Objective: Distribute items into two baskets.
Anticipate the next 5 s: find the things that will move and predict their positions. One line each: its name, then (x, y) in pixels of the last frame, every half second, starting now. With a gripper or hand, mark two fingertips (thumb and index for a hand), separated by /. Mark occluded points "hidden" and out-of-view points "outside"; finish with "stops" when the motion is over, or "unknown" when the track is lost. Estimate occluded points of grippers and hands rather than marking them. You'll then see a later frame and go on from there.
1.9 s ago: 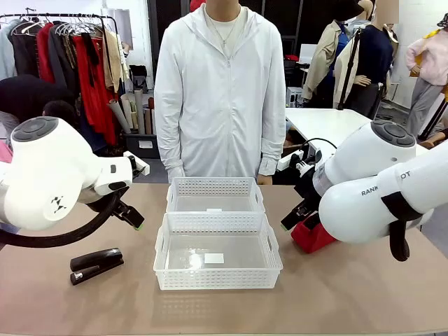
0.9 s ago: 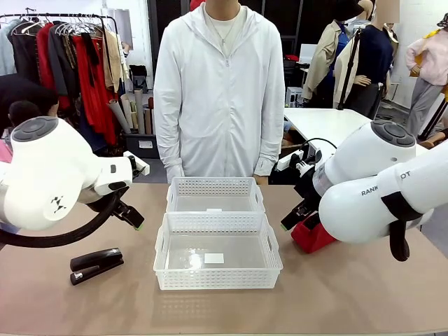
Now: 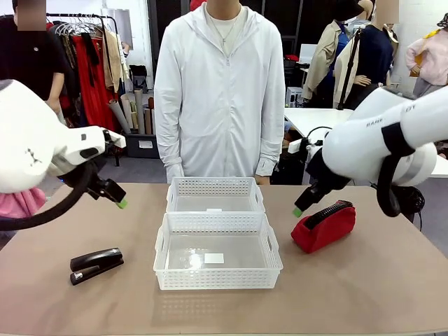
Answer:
hand on the right: (255, 193)/(260, 202) (257, 191)/(261, 200) (258, 190)/(263, 199) (258, 167)/(257, 175) (265, 158)/(269, 165) (283, 167)/(307, 178) (281, 167)/(305, 177) (280, 167)/(306, 176) (282, 167)/(307, 177) (284, 168)/(308, 178) (287, 170)/(311, 182)
robot's left gripper: (124, 206)/(101, 197) (94, 192)/(70, 189) (43, 183)/(13, 182) (27, 171)/outside (28, 174)/outside (28, 174)/outside (36, 181)/(8, 186) (31, 175)/(4, 182) stops
robot's right gripper: (315, 203)/(296, 214) (336, 193)/(320, 197) (364, 195)/(350, 191) (384, 190)/(371, 184) (382, 193)/(369, 187) (382, 193)/(369, 186) (393, 172)/(382, 163) (406, 169)/(396, 159) (407, 169)/(396, 159) (407, 169)/(396, 160) (403, 170)/(393, 161)

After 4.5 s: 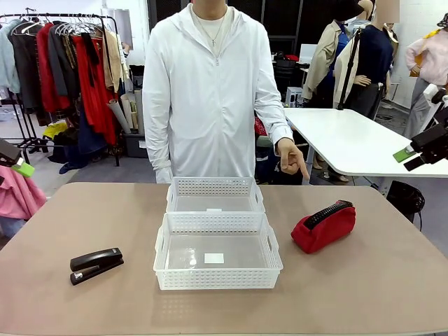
hand on the right: (284, 168)/(308, 178) (287, 170)/(311, 182) (285, 170)/(310, 182) (284, 171)/(309, 182) (283, 171)/(308, 182) (283, 172)/(307, 183) (282, 172)/(306, 184) (282, 172)/(305, 184) (275, 172)/(285, 179) (265, 179)/(263, 184) (257, 195)/(260, 203)
robot's right gripper: (407, 169)/(396, 160) (403, 170)/(393, 161) (375, 178)/(365, 175) (367, 183)/(350, 182) (369, 193)/(337, 186) (356, 207)/(323, 195) (350, 205)/(320, 191) (352, 218)/(323, 204) (350, 235)/(321, 220) (342, 239)/(314, 223) (343, 238)/(316, 223)

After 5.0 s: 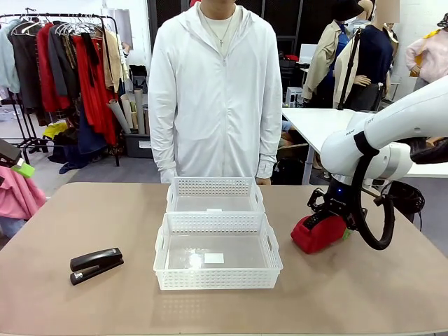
red CAMPUS pencil pouch: (324, 227) (326, 229) (327, 231) (331, 227) (339, 214) (350, 197) (365, 176) (376, 160) stops
hand on the left: outside outside outside outside outside outside outside outside outside (207, 155)/(206, 162) (222, 142)/(210, 154)
robot's right gripper: (343, 238)/(316, 223) (338, 238)/(318, 227) (333, 235)/(326, 232) (331, 234)/(329, 233) (334, 232)/(332, 231) (349, 202)/(347, 203) (368, 178)/(366, 179) (378, 165)/(377, 166) stops

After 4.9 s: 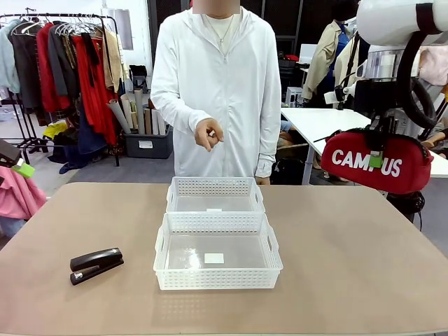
red CAMPUS pencil pouch: (376, 162) (376, 162) (376, 162) (376, 162) (371, 163) (356, 166) (331, 169) (316, 174) (302, 177) (289, 178) (285, 179)
hand on the left: (222, 140)/(209, 150) (224, 152)/(212, 166) (226, 162)/(214, 178) (226, 162)/(215, 177) (226, 161)/(215, 175) (226, 161)/(216, 175) (227, 161)/(216, 175) (227, 163)/(217, 177) (226, 164)/(216, 177) (247, 89)/(234, 76) (265, 62)/(255, 40)
robot's right gripper: (378, 166)/(376, 167) (378, 166)/(376, 167) (378, 166)/(376, 167) (378, 166)/(376, 167) (377, 167)/(375, 167) (358, 171)/(357, 172) (334, 174)/(333, 174) (318, 177)/(318, 178) (306, 181)/(306, 182) (293, 182)/(292, 183) (287, 184)/(287, 185)

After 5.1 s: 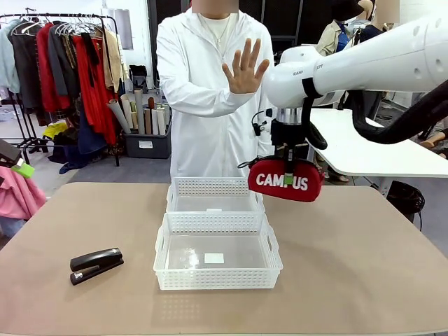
red CAMPUS pencil pouch: (285, 179) (366, 169) (370, 171) (374, 172) (374, 172) (374, 172) (374, 172) (370, 176) (359, 187) (337, 200) (309, 210)
hand on the left: (267, 62)/(258, 39) (256, 62)/(248, 41) (253, 66)/(245, 46) (250, 77)/(241, 64) (239, 136)/(225, 152) (229, 180)/(213, 202) (224, 180)/(210, 204) (221, 178)/(208, 203) stops
robot's right gripper: (291, 182)/(291, 183) (370, 174)/(370, 175) (376, 178)/(376, 179) (376, 177)/(376, 178) (376, 177)/(376, 178) (376, 177)/(376, 178) (376, 177)/(376, 178) (375, 178)/(375, 179) (361, 192)/(361, 193) (339, 205)/(339, 206) (310, 215)/(311, 217)

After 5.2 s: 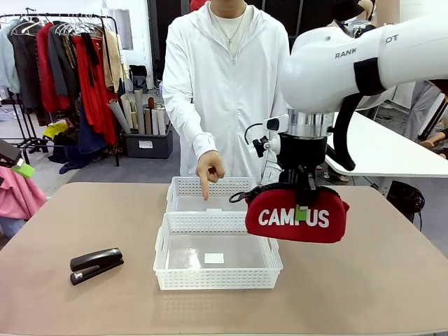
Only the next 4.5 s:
red CAMPUS pencil pouch: (296, 213) (270, 220) (250, 223) (239, 231) (228, 240) (224, 249) (223, 253) stops
hand on the left: (221, 176)/(206, 200) (221, 175)/(204, 197) (220, 175)/(204, 197) (217, 169)/(203, 189) (213, 162)/(203, 179) (212, 147)/(212, 158) outside outside outside outside
robot's right gripper: (300, 218)/(301, 219) (274, 224)/(275, 226) (255, 227)/(255, 229) (239, 233)/(239, 234) (230, 242)/(231, 243) (229, 251)/(229, 252) (228, 253)/(229, 256) (226, 242)/(230, 256) (229, 221)/(232, 242) (231, 225)/(231, 243)

